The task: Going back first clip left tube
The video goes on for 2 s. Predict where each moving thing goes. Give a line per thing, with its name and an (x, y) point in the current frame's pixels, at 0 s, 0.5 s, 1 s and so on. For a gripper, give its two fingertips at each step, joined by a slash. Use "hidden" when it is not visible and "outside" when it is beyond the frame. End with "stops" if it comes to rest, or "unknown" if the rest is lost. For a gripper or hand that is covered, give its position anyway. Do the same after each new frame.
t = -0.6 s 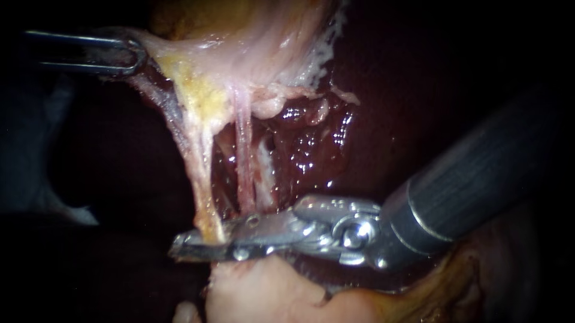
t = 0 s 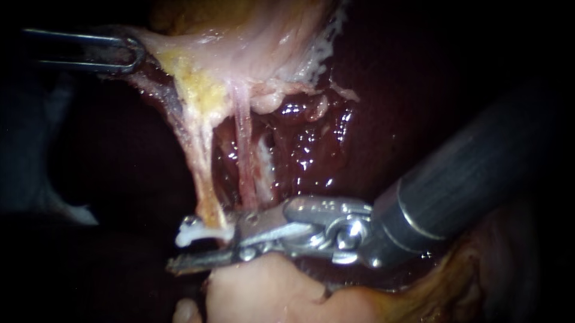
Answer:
white surgical clip: (204, 233) (208, 219) (208, 219) (211, 220) (221, 223)
gallbladder with two tubes: (230, 66) (229, 64) (228, 62) (232, 63) (249, 66)
left gripper: (145, 57)/(141, 50) (143, 56)/(139, 49) (141, 56)/(137, 49) (146, 57)/(143, 51) (172, 64)/(168, 57)
right gripper: (183, 222)/(167, 267) (205, 194)/(197, 249) (289, 169)/(284, 227) (337, 157)/(334, 217) (339, 156)/(335, 217)

